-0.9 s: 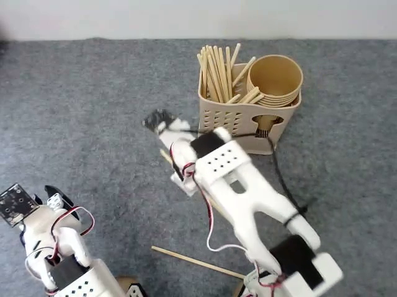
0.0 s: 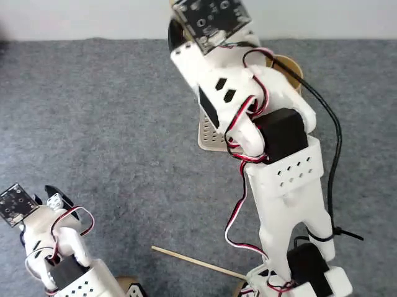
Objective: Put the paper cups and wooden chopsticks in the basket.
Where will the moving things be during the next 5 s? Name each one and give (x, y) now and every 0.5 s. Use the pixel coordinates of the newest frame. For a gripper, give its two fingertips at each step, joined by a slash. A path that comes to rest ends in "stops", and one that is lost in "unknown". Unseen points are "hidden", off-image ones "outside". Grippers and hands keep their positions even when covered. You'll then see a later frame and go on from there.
wooden chopstick: (200, 54) (209, 70) (217, 82) hidden (216, 85) stops
wooden chopstick: (200, 263) (200, 263) (200, 263) (200, 263) (200, 263) hidden hidden hidden (209, 257) hidden hidden
right gripper: (175, 19)/(182, 15) (193, 21)/(212, 19) (206, 41)/(236, 37) (200, 126)/(226, 113) (193, 193)/(213, 178) (184, 238)/(196, 222) (180, 261)/(185, 249) (183, 255)/(186, 250) (186, 242)/(189, 238) (181, 218)/(184, 213) (171, 155)/(176, 150)

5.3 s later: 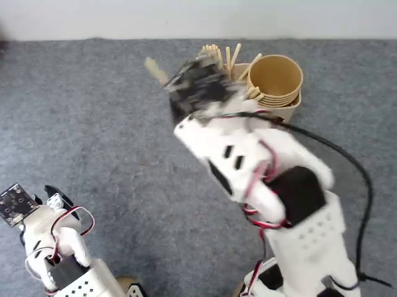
wooden chopstick: (194, 115) (236, 47) (237, 70) (230, 101) stops
left gripper: (35, 195)/(46, 186) (36, 194)/(47, 186) (36, 194)/(47, 186) (36, 194)/(47, 186) (40, 192)/(51, 184) (74, 171)/(86, 163) (114, 170)/(126, 169) (115, 184)/(127, 183) (116, 199)/(128, 198) (111, 202)/(123, 200) (105, 203)/(116, 200)
right gripper: (169, 90)/(176, 85) (221, 4)/(229, 3) (236, 15)/(258, 12) (247, 33)/(286, 27) (252, 90)/(260, 88) (251, 138)/(257, 136) (264, 179)/(269, 178) (266, 196)/(271, 195) (268, 213)/(273, 212) (268, 216)/(274, 216) (268, 217)/(274, 216)

